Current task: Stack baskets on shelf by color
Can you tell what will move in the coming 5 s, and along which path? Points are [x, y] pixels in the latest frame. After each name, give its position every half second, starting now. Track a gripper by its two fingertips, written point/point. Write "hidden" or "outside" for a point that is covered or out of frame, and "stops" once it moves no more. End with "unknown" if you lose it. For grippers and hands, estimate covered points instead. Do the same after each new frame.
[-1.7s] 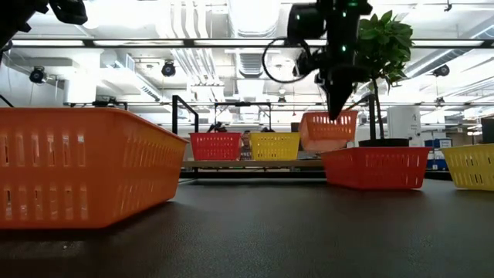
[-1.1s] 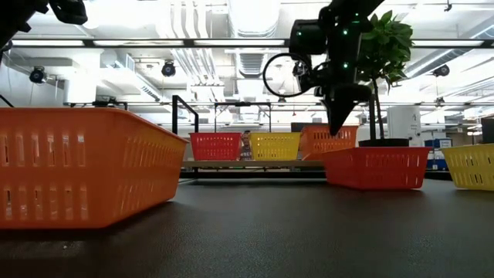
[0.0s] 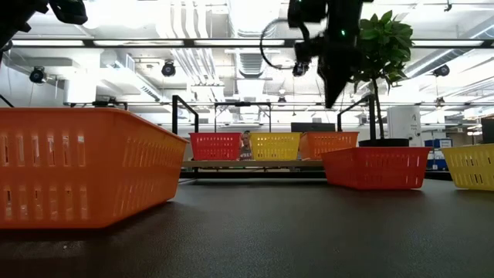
red plastic basket: [376, 168] [376, 168] [376, 168] [376, 168] [376, 168] [376, 168] [376, 168] [376, 168] [376, 168] [357, 144] [325, 104]
right gripper: [327, 109]/[330, 107] [337, 98]/[345, 95] [378, 115]/[369, 114] [383, 127]/[367, 126] [345, 63]/[342, 57] [336, 55]/[336, 49] [347, 56]/[348, 51] [372, 77]/[367, 74] [400, 114]/[386, 114] [386, 112]/[372, 112] [343, 85]/[336, 83]

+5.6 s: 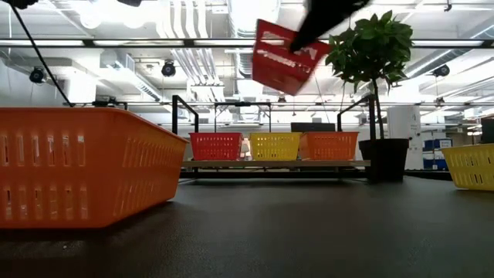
red plastic basket: [287, 57] [265, 81] [242, 104] [220, 127] [218, 144] stops
left gripper: outside outside outside outside outside outside outside outside outside [2, 63]/[19, 57] [0, 107]/[40, 127]
right gripper: [292, 52]/[294, 47] [268, 77]/[271, 73] [244, 103]/[247, 100] [221, 129]/[224, 126] [218, 118]/[221, 117] [222, 93]/[225, 91] [267, 68]/[269, 66] [312, 44]/[312, 40] [332, 32]/[332, 27] [336, 33]/[336, 28] [338, 39]/[338, 34]

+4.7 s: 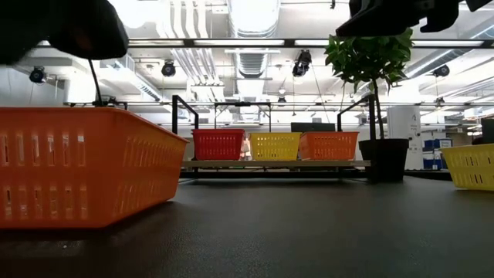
orange plastic basket: [82, 166] [84, 166] [135, 158] [239, 142] [265, 156] [262, 168] [262, 168] [269, 138] [279, 89] [299, 88] [324, 119]
left gripper: [2, 63]/[19, 57] [0, 114]/[30, 131] [78, 128]/[89, 133] [229, 129]/[232, 125] [260, 115]/[259, 112] [239, 49]/[234, 46] outside outside outside outside outside
right gripper: [337, 35]/[337, 30] [339, 40]/[338, 35] [341, 48]/[339, 43] [339, 71]/[336, 66] [320, 89]/[317, 84] [286, 107]/[281, 102] [259, 146]/[259, 139] [265, 134]/[267, 126] [286, 81]/[288, 75] [307, 81]/[309, 77] [326, 116]/[330, 114]

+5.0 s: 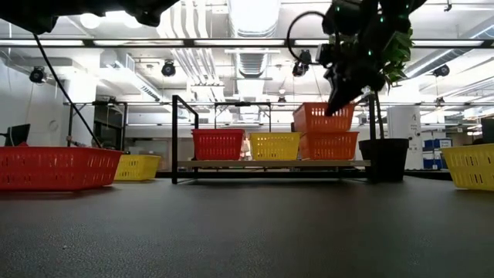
orange plastic basket: [324, 119] [325, 125] [327, 126] [330, 128] [333, 134] [333, 140] [333, 143] [332, 143] stops
right gripper: [326, 116]/[330, 114] [329, 122]/[331, 120] [329, 116]/[332, 114] [331, 112]/[333, 111] [334, 119]/[336, 118] [335, 124]/[338, 123] [328, 129]/[332, 127] [314, 136]/[319, 134] [314, 147]/[318, 145] [324, 135]/[327, 134] [339, 133]/[342, 132]

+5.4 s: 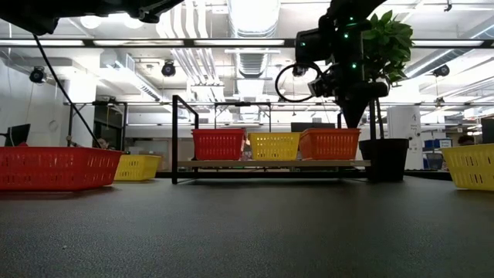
left gripper: outside outside outside outside outside [195, 2]/[190, 3] [188, 32]/[185, 36] [126, 126]/[123, 125] [93, 139]/[102, 140] [90, 149]/[105, 153] [101, 159]/[107, 158]
right gripper: [351, 132]/[354, 130] [338, 133]/[341, 131] [325, 133]/[328, 132] [313, 134]/[316, 132] [316, 95]/[316, 92] [320, 63]/[318, 59] [330, 65]/[327, 59] [340, 69]/[335, 64] [343, 74]/[338, 69] [344, 77]/[339, 71] [345, 78]/[340, 72]

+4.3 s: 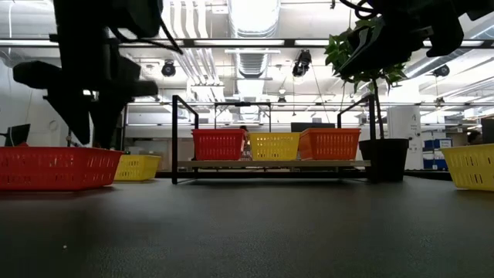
red plastic basket: [54, 168] [60, 167] [92, 143] [190, 68] [219, 81] [226, 104] [221, 120] [220, 129] [221, 139] stops
left gripper: [85, 144]/[104, 151] [96, 155]/[106, 156] [119, 132]/[123, 130] [177, 40]/[182, 39] [211, 67]/[214, 65] [220, 97]/[223, 94] [215, 114]/[218, 112] [216, 112]/[219, 110] [220, 104]/[223, 101] [249, 65]/[252, 61] [263, 47]/[269, 39]
right gripper: [344, 76]/[339, 71] [345, 77]/[340, 72] [345, 78]/[340, 73] [346, 80]/[341, 76] [348, 85]/[343, 80] [350, 86]/[344, 81] [350, 86]/[344, 81] [351, 86]/[346, 81] [353, 85]/[348, 80] [358, 85]/[353, 80] [400, 79]/[379, 61]

